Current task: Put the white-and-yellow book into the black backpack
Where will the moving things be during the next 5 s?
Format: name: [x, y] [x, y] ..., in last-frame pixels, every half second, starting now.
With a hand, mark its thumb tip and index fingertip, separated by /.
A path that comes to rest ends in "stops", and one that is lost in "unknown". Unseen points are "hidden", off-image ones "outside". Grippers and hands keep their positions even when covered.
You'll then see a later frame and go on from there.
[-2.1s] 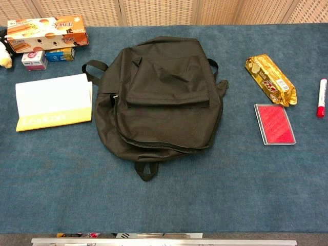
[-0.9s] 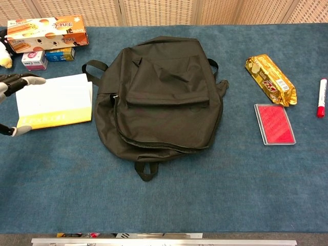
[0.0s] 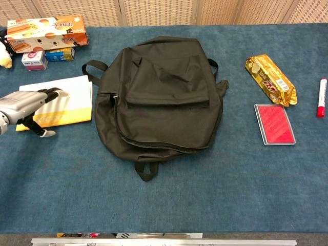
white-and-yellow book: [55, 103] [55, 104] [55, 104] [55, 98] [56, 87] [57, 79] [56, 78] [48, 77] [39, 71] [40, 68] [43, 71]
left hand: [55, 133]/[67, 94] [57, 129]/[68, 92] [58, 127]/[68, 91] [57, 117]/[64, 87] [53, 100]/[58, 81] [50, 89]/[52, 78] [49, 87]/[48, 80] [45, 83]/[43, 78] [35, 72]/[33, 66] [29, 71]/[27, 64] [25, 79]/[24, 71]

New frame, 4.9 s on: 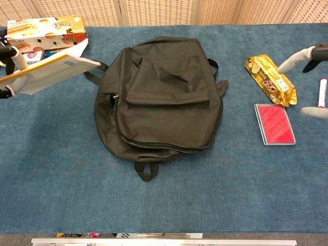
white-and-yellow book: [44, 69] [43, 78] [45, 83] [46, 85] [46, 85] [45, 83] [43, 84] [44, 84] [44, 84] [43, 85] [42, 83]
left hand: [26, 77]/[25, 69] [22, 88]/[20, 80] [23, 93]/[21, 86] [24, 95]/[23, 88] [23, 95]/[22, 88] [22, 93]/[20, 86] [19, 94]/[18, 87] [20, 95]/[18, 88] [20, 95]/[19, 88] [18, 96]/[17, 88] [15, 93]/[14, 86]
right hand: [301, 111]/[279, 71] [237, 141]/[211, 108] [204, 152]/[180, 124] [188, 157]/[165, 131] [182, 152]/[162, 126] [181, 131]/[167, 112] [187, 123]/[173, 108] [197, 124]/[183, 103] [200, 122]/[186, 100] [197, 112]/[186, 97] [195, 90]/[188, 79]

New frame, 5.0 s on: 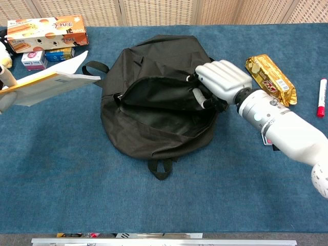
white-and-yellow book: [42, 83] [51, 80] [69, 84] [96, 80] [122, 83] [142, 91] [142, 98] [138, 104] [140, 93] [145, 94] [154, 96]
black backpack: [161, 98] [163, 97] [163, 86] [154, 85] [146, 86] stops
left hand: [15, 93]/[14, 86] [18, 89]/[17, 81] [40, 92]/[39, 84] [68, 91]/[68, 83] [97, 97]/[97, 90] [118, 105]/[119, 98] [116, 106]/[117, 100] [110, 102]/[111, 95] [112, 93]/[111, 87] [118, 97]/[118, 91] [131, 98]/[130, 91]
right hand: [195, 90]/[188, 79] [197, 54]/[192, 41] [175, 20]/[172, 8] [154, 14]/[153, 2] [145, 8]/[146, 0] [142, 8]/[143, 0] [142, 8]/[143, 0] [141, 9]/[142, 0] [141, 6]/[142, 0] [137, 8]/[138, 0] [136, 7]/[138, 0]

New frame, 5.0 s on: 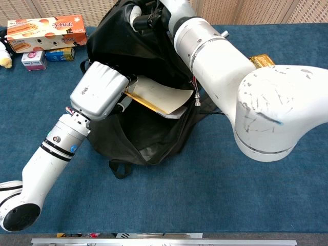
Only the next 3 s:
white-and-yellow book: [154, 96] [151, 96] [145, 104] [142, 110] stops
black backpack: [143, 85] [144, 85] [144, 86] [146, 86] [146, 89] [149, 101] [149, 101]
left hand: [131, 98]/[130, 91] [125, 102]/[127, 91] [111, 107]/[121, 79] [84, 108]/[97, 70] [59, 104]/[69, 64] [46, 99]/[53, 57] [40, 96]/[45, 52]
right hand: [136, 7]/[138, 0] [139, 6]/[140, 0] [143, 5]/[143, 0] [147, 6]/[146, 0] [147, 22]/[145, 0] [149, 60]/[150, 1] [181, 51]/[176, 1]

